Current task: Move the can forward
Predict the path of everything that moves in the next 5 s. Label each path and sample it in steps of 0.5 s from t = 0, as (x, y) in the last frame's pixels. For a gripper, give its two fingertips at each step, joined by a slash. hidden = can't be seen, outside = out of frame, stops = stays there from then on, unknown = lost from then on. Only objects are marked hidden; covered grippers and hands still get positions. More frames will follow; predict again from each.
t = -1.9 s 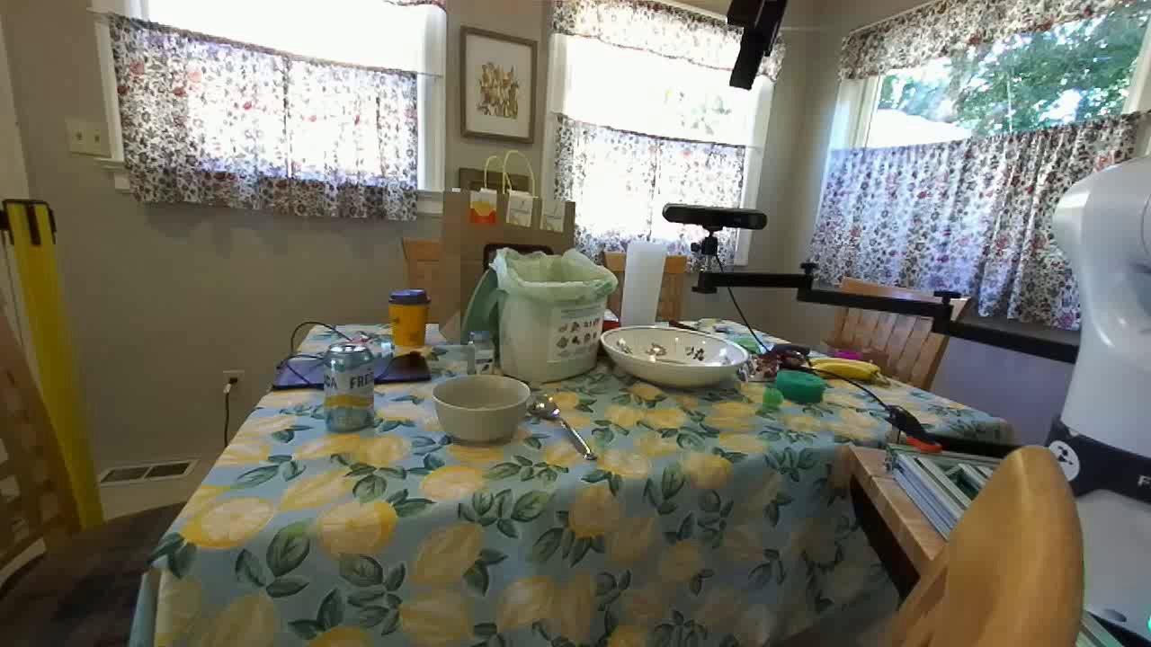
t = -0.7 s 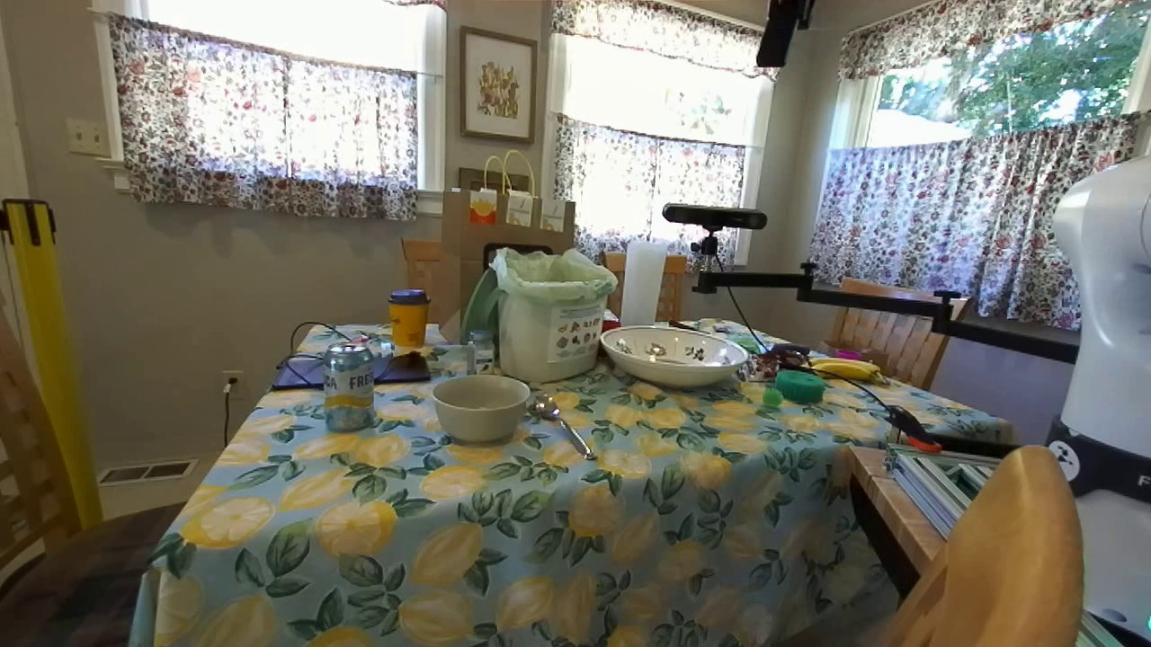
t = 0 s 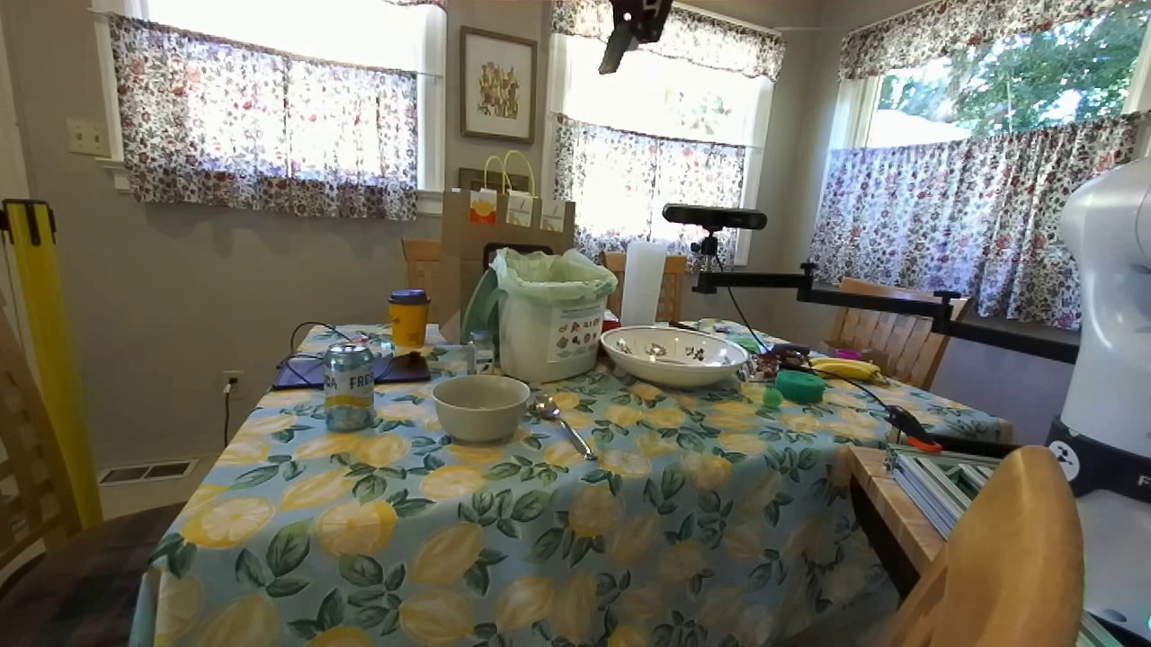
gripper: (603, 74)/(527, 1) (529, 62)/outside (496, 80)/(413, 35) (468, 129)/(389, 98) (458, 141)/(380, 112) (453, 145)/(375, 116) (424, 179)/(348, 154) (411, 208)/(338, 190) (414, 247)/(343, 237) (417, 267)/(348, 261) (419, 285)/(352, 281)

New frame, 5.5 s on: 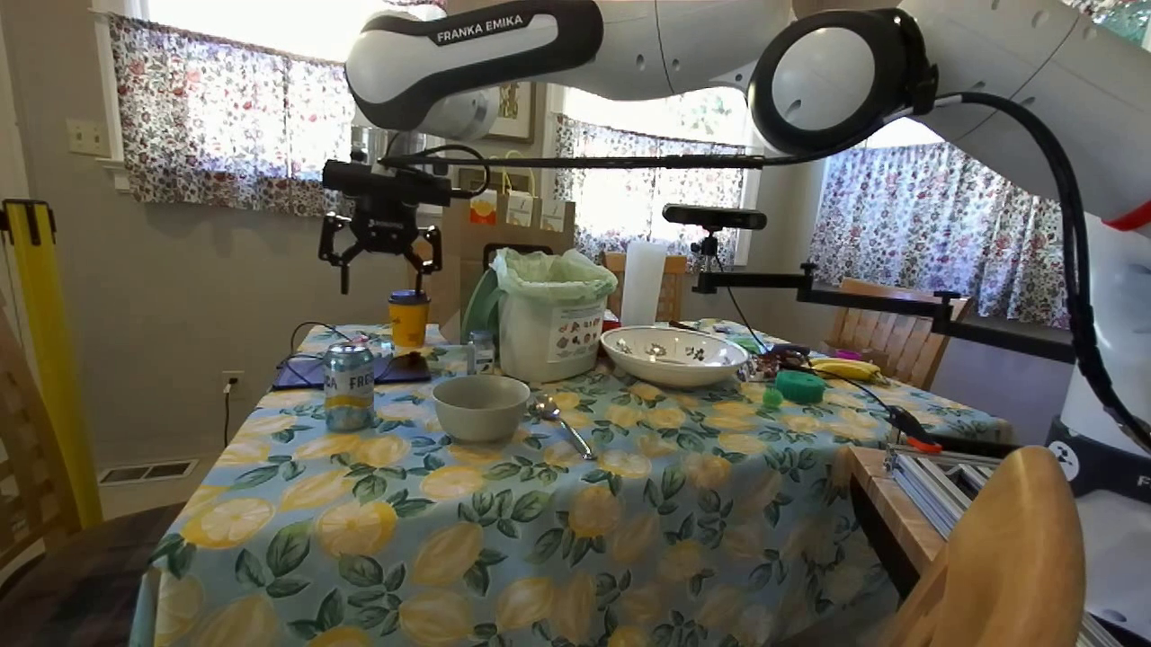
gripper: (415, 297)/(348, 293) (416, 300)/(349, 296) (417, 317)/(351, 315) (426, 342)/(363, 342) (421, 337)/(357, 335) (410, 351)/(345, 346) (404, 354)/(339, 346) (395, 357)/(329, 346) (388, 359)/(323, 346) stops

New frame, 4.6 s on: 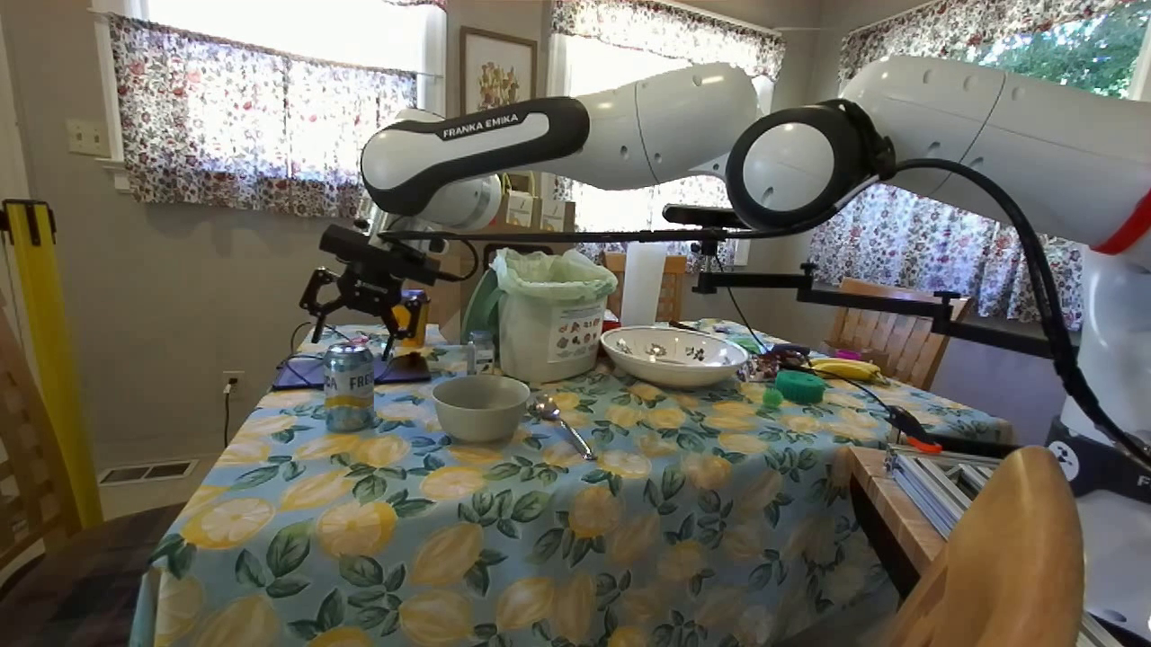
gripper: (382, 359)/(319, 344) (383, 361)/(320, 345) (387, 363)/(326, 347) (389, 369)/(328, 354) (379, 374)/(334, 364) (375, 373)/(329, 364) (360, 367)/(310, 358) (356, 370)/(305, 363) (359, 373)/(309, 368) (372, 380)/(327, 378) (377, 384)/(344, 382)

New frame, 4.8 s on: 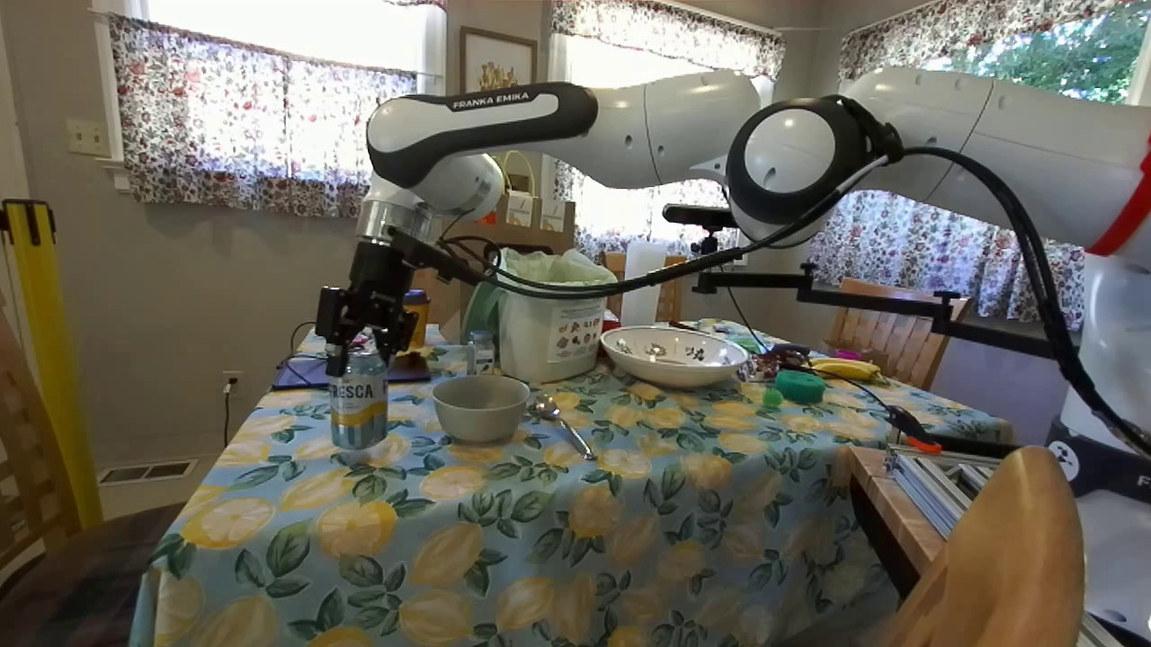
Fresca soda can: (358, 401) (365, 410) (369, 413) (366, 411) (362, 404) (382, 408) (397, 412) (397, 417) (396, 419) (397, 415) (399, 406)
gripper: (377, 382)/(338, 380) (379, 391)/(355, 388) (384, 395)/(367, 392) (379, 395)/(361, 394) (370, 382)/(352, 384) (389, 387)/(390, 389) (396, 392)/(414, 392) (395, 394)/(415, 394) (394, 396)/(414, 396) (389, 394)/(417, 395) (391, 387)/(425, 386)

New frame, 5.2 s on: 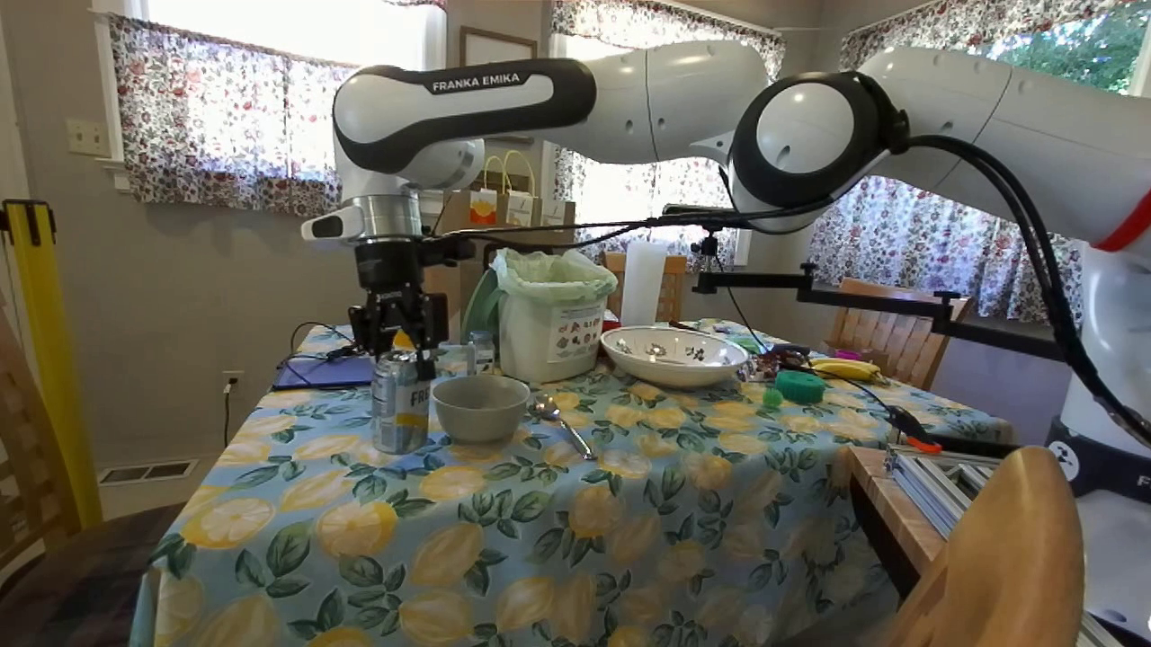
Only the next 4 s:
gripper: (392, 384)/(428, 382) (395, 381)/(434, 377) (399, 384)/(439, 378) (398, 384)/(438, 379) (387, 383)/(426, 380) (388, 396)/(424, 395) (386, 401)/(428, 399) (380, 395)/(431, 393) (370, 336)/(423, 334)

